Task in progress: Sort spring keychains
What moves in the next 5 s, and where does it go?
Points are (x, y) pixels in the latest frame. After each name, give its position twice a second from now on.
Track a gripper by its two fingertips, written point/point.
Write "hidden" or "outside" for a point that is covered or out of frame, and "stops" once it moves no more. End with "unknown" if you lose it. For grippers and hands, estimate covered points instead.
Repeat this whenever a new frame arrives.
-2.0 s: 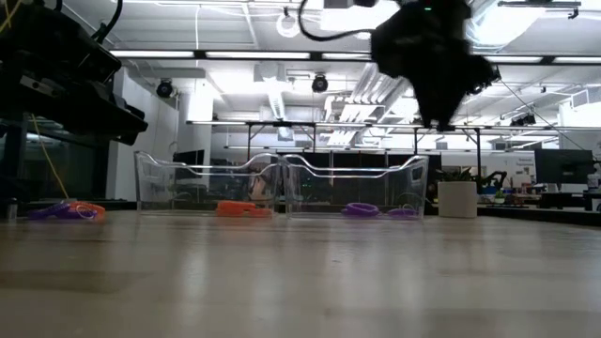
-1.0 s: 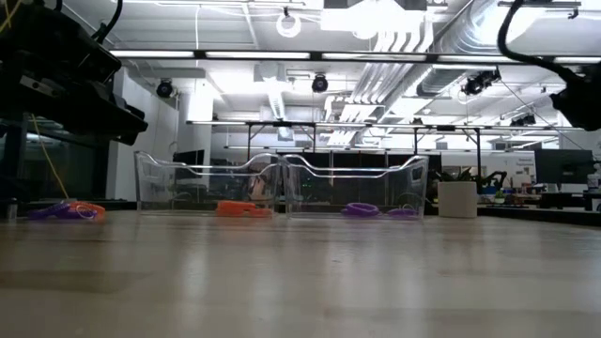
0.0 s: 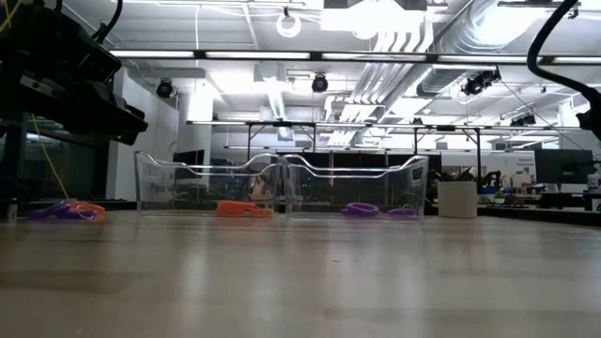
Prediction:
purple spring keychain: hidden hidden hidden hidden hidden (368, 128) (375, 157) (383, 187) (377, 207) stops
robot's right gripper: outside outside outside outside (426, 155)/(426, 155) (362, 119)/(362, 119) (369, 164)/(369, 164) (384, 182)/(385, 183) (379, 169)/(387, 174) (413, 122)/(433, 128) (499, 136)/(522, 143)

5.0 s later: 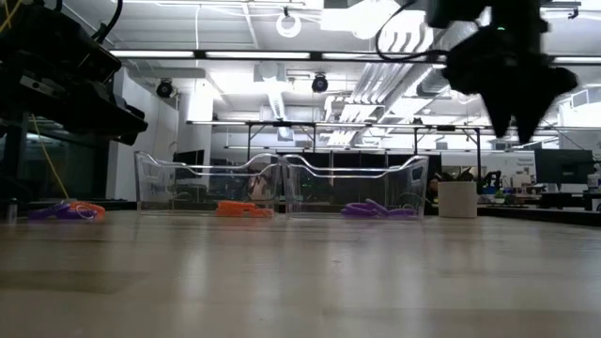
robot's right gripper: (499, 136)/(522, 143) outside outside outside outside outside outside outside outside outside (544, 155)/(544, 156)

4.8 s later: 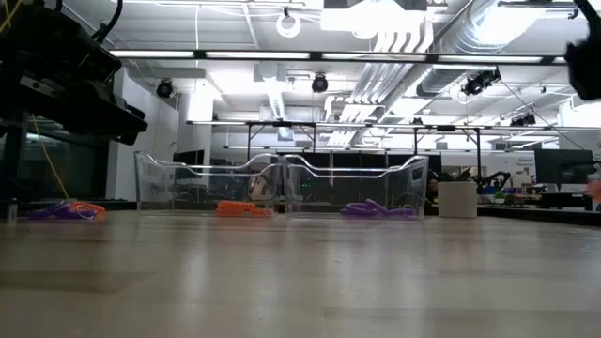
orange spring keychain: (595, 190) (420, 127) (306, 121) (263, 142) (263, 178) (262, 205) stops
robot's right gripper: outside (422, 125)/(422, 125) (298, 104)/(298, 104) (259, 140)/(259, 141) (258, 140)/(265, 149) (275, 97)/(278, 108) (332, 101)/(332, 101) (393, 110)/(393, 110) (440, 89)/(440, 89) (460, 59)/(460, 59) (490, 64)/(490, 64)

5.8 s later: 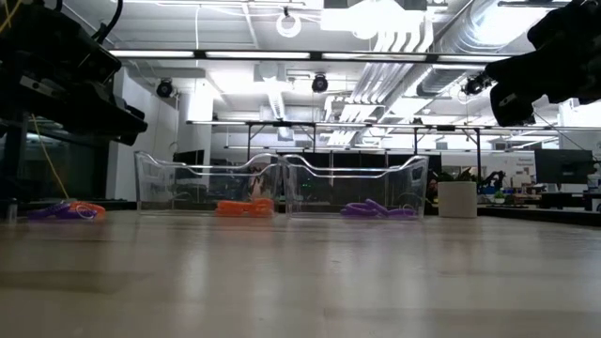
robot's left gripper: (142, 130)/(142, 130) (142, 130)/(141, 130) (149, 133)/(149, 133) (170, 94)/(170, 94) (184, 71)/(184, 71) (176, 103)/(176, 103) (158, 131)/(158, 131) (127, 150)/(127, 150) (105, 172)/(105, 172) (93, 192)/(111, 189) (73, 194)/(95, 192)

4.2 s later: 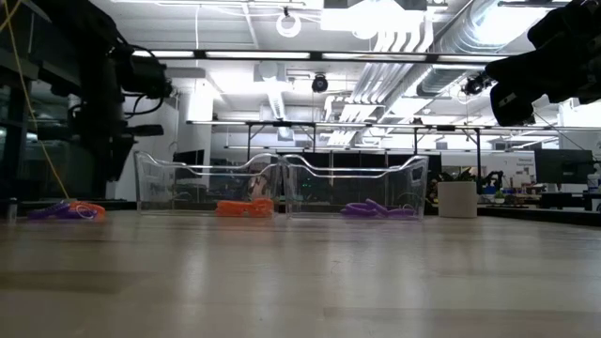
orange spring keychain: (86, 210) (86, 210) (89, 210) (101, 211) (102, 211) (103, 211) (106, 208) (123, 186) (149, 153) (179, 123) (221, 131)
robot's left gripper: (110, 180)/(115, 179) (89, 193)/(110, 190) (75, 201)/(97, 198) (88, 205)/(108, 202) (80, 215)/(101, 213) (83, 216)/(89, 215) (87, 212)/(88, 212) (99, 192)/(100, 192) (125, 159)/(125, 159) (170, 126)/(170, 126) (214, 135)/(214, 135)

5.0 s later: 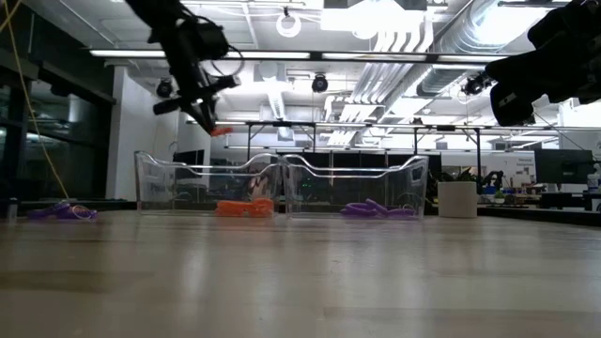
orange spring keychain: (262, 205) (262, 205) (262, 205) (262, 205) (262, 205) (262, 205) (261, 202) (256, 188) (260, 206) stops
orange spring keychain: (221, 131) (227, 151) (216, 188) (208, 209) (208, 209) (208, 209) (208, 208) (208, 200) (208, 209) stops
robot's left gripper: (214, 135)/(214, 135) (220, 153)/(220, 153) (209, 158)/(220, 158) (193, 138)/(206, 138) (147, 124)/(162, 122) (79, 151)/(103, 153) (58, 184)/(86, 189) (46, 185)/(76, 192) (78, 178)/(105, 182) (101, 162)/(127, 162) (82, 191)/(106, 189)

